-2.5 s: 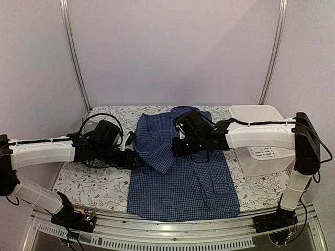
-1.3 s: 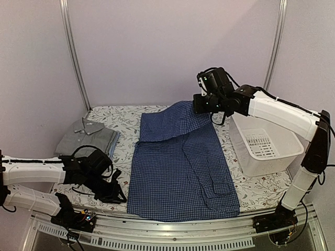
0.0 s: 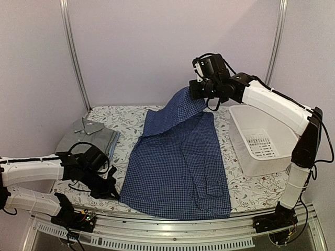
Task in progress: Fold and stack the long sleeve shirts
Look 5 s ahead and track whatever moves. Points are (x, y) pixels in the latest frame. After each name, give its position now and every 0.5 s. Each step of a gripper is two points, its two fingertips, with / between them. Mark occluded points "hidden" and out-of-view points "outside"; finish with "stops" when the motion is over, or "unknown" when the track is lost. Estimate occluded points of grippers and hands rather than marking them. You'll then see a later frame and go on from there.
blue checked shirt: (177, 163) (178, 161) (187, 158) (192, 157) (194, 157) stops
robot's left gripper: (119, 198)/(119, 198) (127, 190)/(127, 190) (149, 195)/(149, 195) (164, 201)/(164, 201) (176, 201)/(176, 201) (179, 205)/(179, 205) (186, 204)/(186, 204) (189, 206)/(189, 206) (190, 208)/(190, 208) (193, 206)/(193, 206) (194, 207)/(194, 207)
robot's right gripper: (193, 89)/(193, 89) (197, 86)/(197, 86) (214, 78)/(214, 78) (224, 79)/(224, 79) (226, 78)/(226, 78) (227, 73)/(227, 73) (225, 74)/(225, 74) (225, 76)/(225, 76) (224, 77)/(224, 77) (225, 74)/(225, 74) (226, 72)/(226, 72)

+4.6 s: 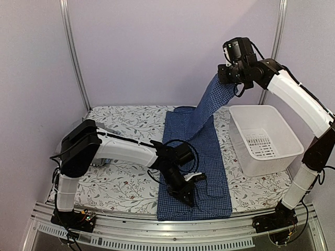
blue checked shirt: (196, 155) (196, 155) (196, 154) (197, 156) (195, 163) (194, 166) (195, 162) (195, 161) (195, 160) (195, 161) (194, 167)
robot's left gripper: (193, 207)/(193, 207) (195, 207)/(195, 207) (195, 207)/(195, 207) (196, 206)/(197, 206) (195, 185)/(199, 185) (176, 153)/(178, 152) (180, 141)/(185, 140) (185, 146)/(189, 146) (188, 141)/(188, 141) (190, 144)/(192, 144) (175, 136)/(178, 136)
robot's right gripper: (225, 74)/(225, 74) (226, 72)/(226, 72) (227, 68)/(227, 68) (229, 68)/(229, 68) (219, 94)/(219, 94) (207, 102)/(207, 102) (212, 85)/(212, 85) (212, 78)/(212, 78) (211, 78)/(211, 78) (210, 79)/(210, 79) (194, 111)/(194, 111)

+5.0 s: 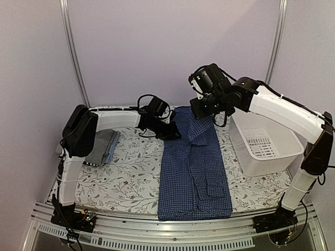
robot's left gripper: (177, 138)/(180, 137) (170, 140)/(172, 139) (167, 139)/(172, 137) (157, 126)/(163, 124) (160, 156)/(166, 154) (157, 164)/(163, 162) (157, 160)/(163, 158) (164, 156)/(170, 153) (162, 161)/(169, 159) (159, 161)/(165, 158) (158, 167)/(163, 164)
robot's right gripper: (196, 108)/(196, 108) (176, 146)/(177, 145) (176, 169)/(187, 163) (192, 166)/(203, 165) (188, 164)/(190, 165) (163, 160)/(164, 160) (192, 165)/(203, 167) (190, 164)/(197, 165) (176, 156)/(176, 156) (166, 162)/(173, 161) (195, 150)/(202, 153)

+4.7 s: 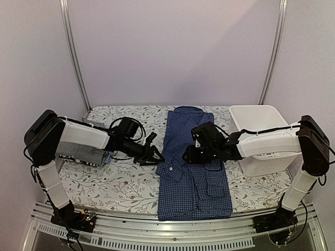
robot's left gripper: (158, 163)/(164, 160) (157, 168)/(162, 166) (158, 168)/(160, 168) (160, 167)/(160, 167) (164, 169)/(164, 169) (168, 172)/(168, 172) (161, 170)/(161, 170) (162, 167)/(162, 167) (162, 167)/(162, 167) (162, 168)/(162, 168) (165, 171)/(165, 171)
robot's right gripper: (183, 157)/(190, 158) (193, 148)/(200, 151) (193, 150)/(200, 153) (198, 149)/(199, 149) (203, 138)/(203, 138) (205, 138)/(208, 139) (184, 150)/(192, 150) (170, 179)/(177, 177) (170, 181)/(177, 178) (176, 180)/(176, 180) (178, 176)/(178, 176)

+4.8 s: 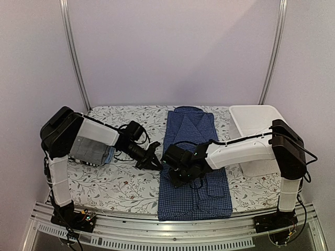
blue checked shirt: (194, 168) (194, 168) (194, 168) (194, 168) (194, 168) (194, 168) (194, 168) (193, 168) (169, 163) (163, 161) (163, 161)
robot's left gripper: (162, 169)/(162, 169) (169, 172)/(169, 172) (167, 180)/(167, 180) (167, 187)/(167, 187) (160, 178)/(168, 176) (160, 143)/(166, 141) (163, 145)/(167, 144) (164, 146)/(164, 146) (142, 141)/(142, 141) (132, 134)/(136, 132) (138, 127)/(142, 125)
robot's right gripper: (178, 179)/(178, 179) (184, 182)/(184, 182) (186, 194)/(186, 194) (187, 199)/(187, 199) (181, 194)/(193, 188) (196, 143)/(203, 143) (195, 140)/(199, 140) (189, 143)/(197, 143) (178, 131)/(187, 131) (165, 122)/(167, 122) (161, 126)/(162, 127)

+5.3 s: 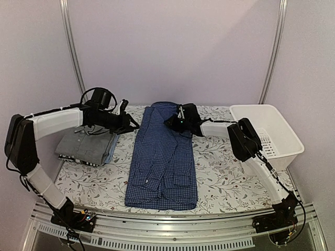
robot's left gripper: (134, 129)/(139, 127) (131, 127)/(139, 125) (124, 123)/(138, 123) (107, 129)/(123, 125) (110, 161)/(126, 157) (114, 187)/(129, 183) (123, 191)/(133, 188) (129, 182)/(136, 180) (135, 184)/(138, 183) (138, 191)/(138, 191) (138, 192)/(138, 192)
robot's right gripper: (164, 123)/(166, 124) (163, 107)/(169, 109) (187, 117)/(207, 117) (208, 130)/(226, 133) (191, 161)/(210, 160) (186, 188)/(201, 187) (190, 187)/(202, 189) (185, 181)/(195, 185) (186, 182)/(192, 186) (190, 187)/(193, 189) (192, 190)/(192, 190)

